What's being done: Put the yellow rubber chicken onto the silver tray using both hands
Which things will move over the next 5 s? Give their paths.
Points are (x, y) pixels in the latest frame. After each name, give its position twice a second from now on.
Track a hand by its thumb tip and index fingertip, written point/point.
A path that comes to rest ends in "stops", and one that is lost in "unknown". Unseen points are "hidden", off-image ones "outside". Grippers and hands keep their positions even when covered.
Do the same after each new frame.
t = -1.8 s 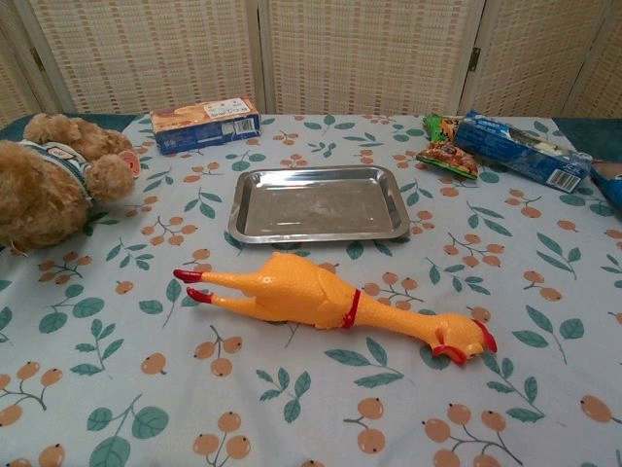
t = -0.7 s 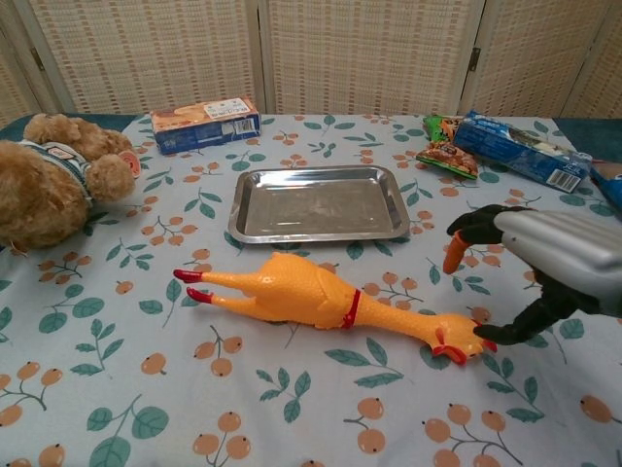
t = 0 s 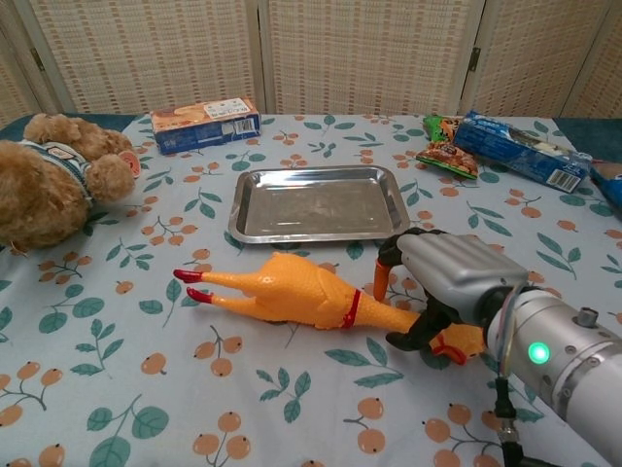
yellow rubber chicken: (332, 305) (332, 307) (333, 289) (337, 252) (330, 216) (314, 188) (303, 189) (297, 187) (287, 186) (268, 181) (268, 185)
left robot hand: outside outside outside outside outside (177, 209)/(219, 111) (240, 220)/(277, 127) (264, 212)/(295, 126) (268, 196)/(289, 134) (255, 186)/(267, 154) (251, 197)/(275, 139)
right robot hand: (387, 338)/(378, 299) (387, 338)/(384, 306) (382, 315)/(383, 286) (380, 272)/(383, 243) (370, 233)/(374, 203) (353, 207)/(358, 176) (342, 208)/(347, 178) (335, 203)/(339, 172) (331, 193)/(335, 165) (331, 182)/(335, 156) (337, 179)/(341, 153)

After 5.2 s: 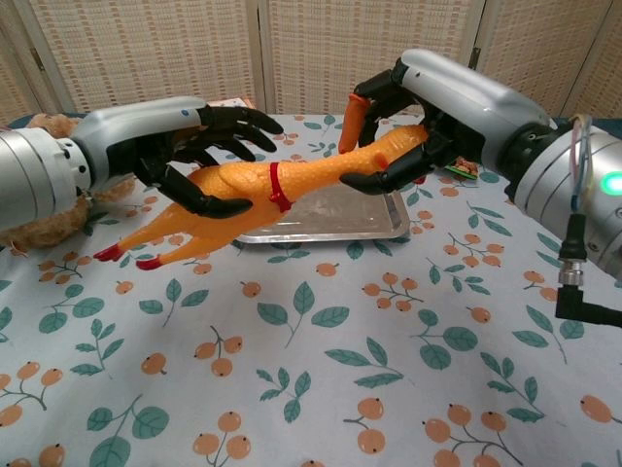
yellow rubber chicken: (270, 189) (280, 178) (270, 166) (268, 165) (277, 164) (293, 159) (331, 143) (339, 155) (324, 139) (320, 176) (317, 187)
left robot hand: (251, 204)/(282, 130) (247, 198)/(278, 118) (237, 195)/(261, 132) (234, 178)/(245, 132) (229, 180)/(244, 125) (208, 173)/(237, 99) (105, 153)/(131, 72) (86, 165)/(117, 82) (93, 169)/(123, 89) (95, 173)/(125, 95) (98, 176)/(129, 99)
right robot hand: (340, 178)/(344, 152) (341, 168)/(345, 141) (340, 160)/(345, 133) (342, 161)/(348, 135) (350, 157)/(355, 132) (361, 148)/(368, 123) (392, 137)/(398, 117) (392, 155)/(399, 136) (377, 147)/(386, 130) (371, 188)/(380, 170) (390, 218)/(382, 156)

